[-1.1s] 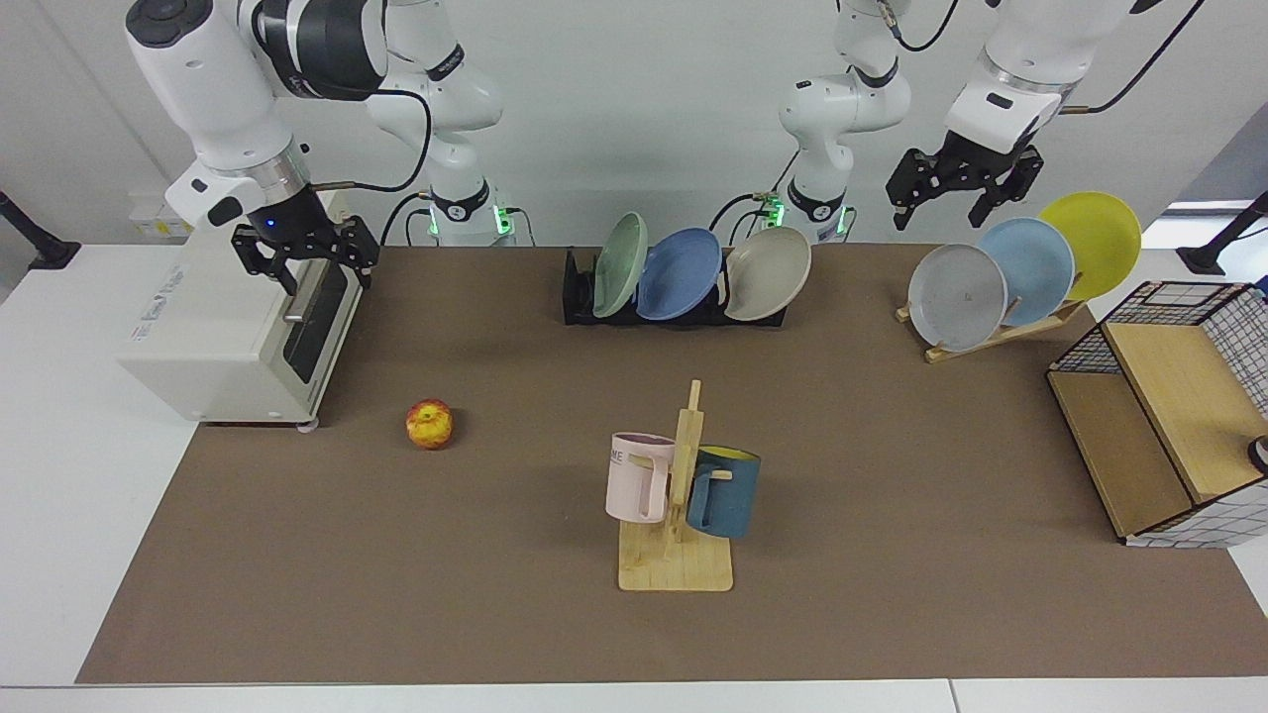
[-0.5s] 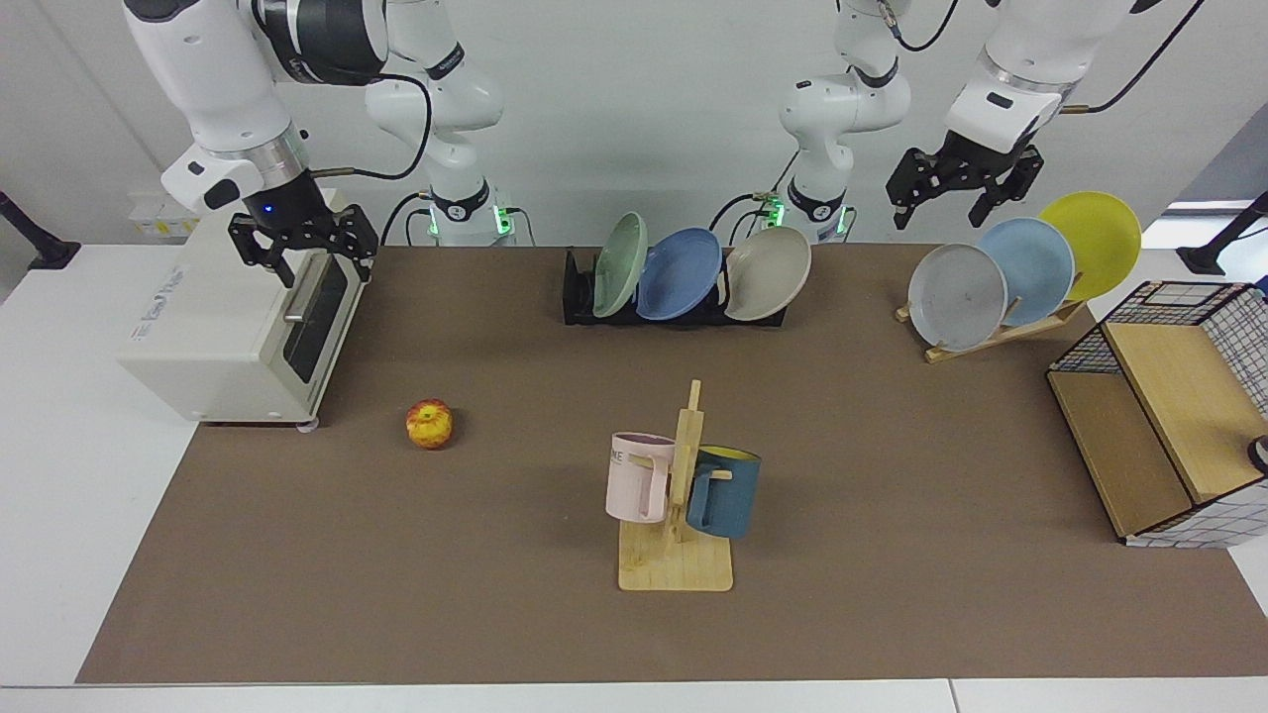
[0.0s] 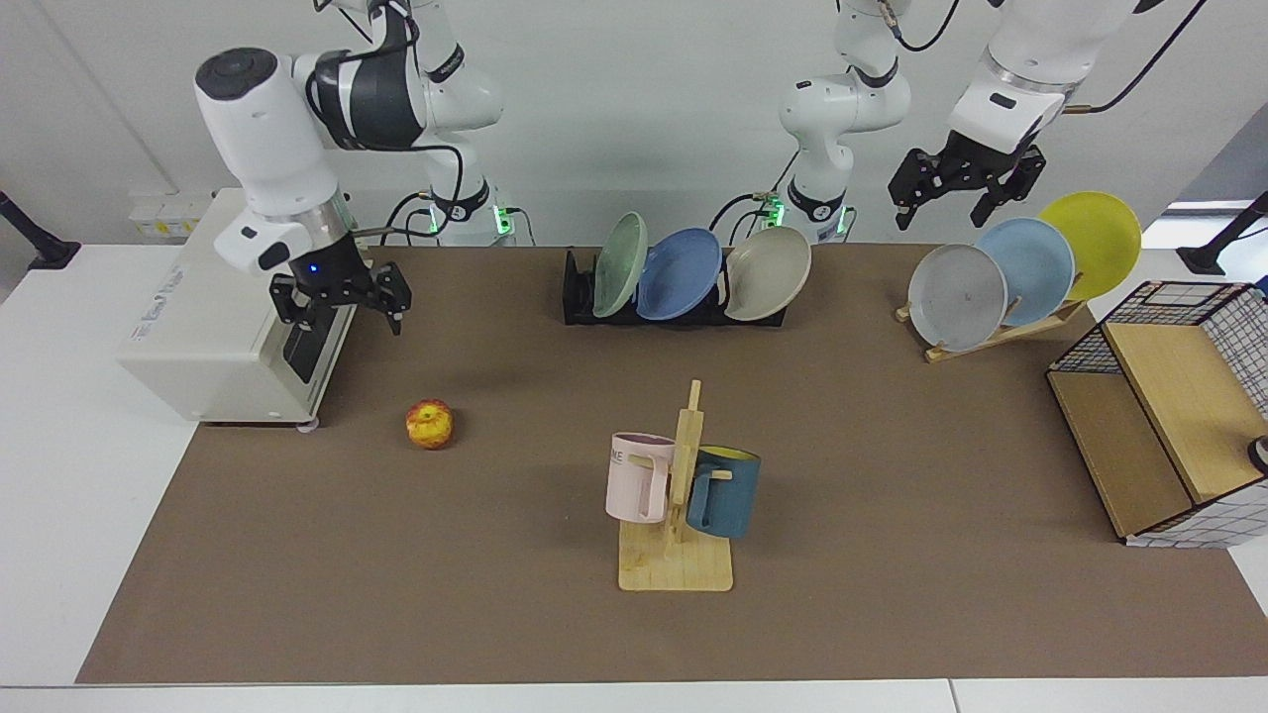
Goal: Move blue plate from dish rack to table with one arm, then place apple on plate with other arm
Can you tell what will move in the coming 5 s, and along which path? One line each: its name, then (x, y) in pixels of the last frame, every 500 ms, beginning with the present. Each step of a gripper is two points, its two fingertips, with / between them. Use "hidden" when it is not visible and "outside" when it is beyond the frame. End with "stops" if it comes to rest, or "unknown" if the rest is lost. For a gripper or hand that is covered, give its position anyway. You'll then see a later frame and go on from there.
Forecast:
red-yellow apple: (430, 424) (430, 424) (430, 424) (430, 424) (430, 424) (428, 425) (420, 431) (392, 420) (356, 397) (414, 381) (469, 368)
blue plate: (678, 273) (678, 273) (678, 273) (678, 273) (678, 273) (678, 273) (688, 274) (724, 295) (716, 366) (701, 391) (669, 400)
robot's left gripper: (902, 226)/(973, 223) (874, 222)/(944, 220) (772, 224)/(833, 233) (695, 247)/(746, 261) (682, 255)/(729, 269) (694, 263)/(720, 269) (716, 260)/(723, 262) (763, 277)/(771, 278) (753, 355)/(760, 356) (739, 382)/(745, 383) (708, 399)/(713, 401)
robot's right gripper: (330, 345)/(398, 337) (386, 422)/(445, 412) (408, 427)/(464, 417) (401, 434)/(456, 427) (406, 439)/(460, 430) (413, 444)/(452, 438) (406, 452)/(447, 445) (376, 439)/(422, 431) (335, 416)/(383, 407) (400, 398)/(445, 391) (453, 384)/(497, 380)

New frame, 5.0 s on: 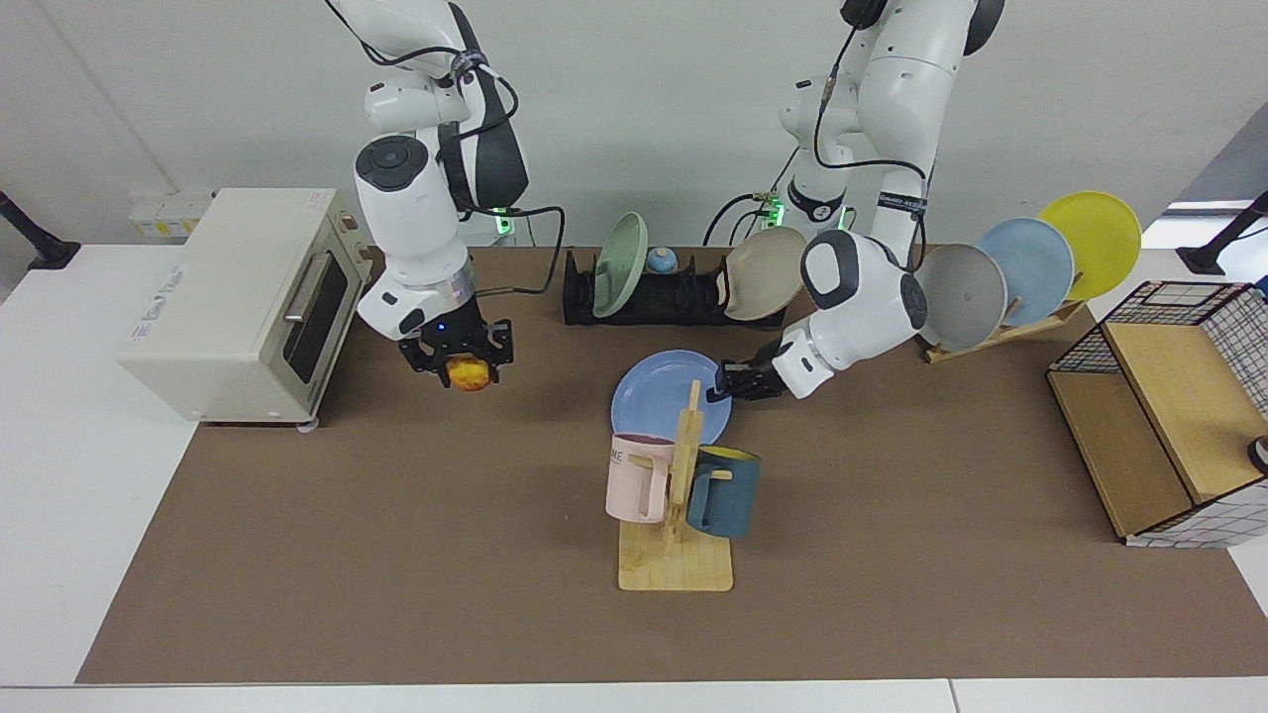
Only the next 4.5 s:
red-yellow apple: (468, 368) (525, 356) (598, 362) (657, 372) (660, 381) stops
robot's left gripper: (708, 399)/(713, 401) (718, 385)/(740, 392) (774, 349)/(811, 356) (805, 289)/(873, 295) (830, 274)/(900, 278) (847, 263)/(918, 264) (843, 256)/(913, 257) (839, 241)/(908, 244) (846, 242)/(915, 244) (857, 241)/(925, 242)
robot's right gripper: (452, 385)/(496, 381) (509, 371)/(551, 369) (589, 370)/(628, 369) (643, 389)/(679, 388) (643, 396)/(680, 395) (645, 403)/(683, 402) (625, 404)/(679, 404) (457, 346)/(523, 344) (322, 298)/(391, 292) (310, 280)/(379, 274)

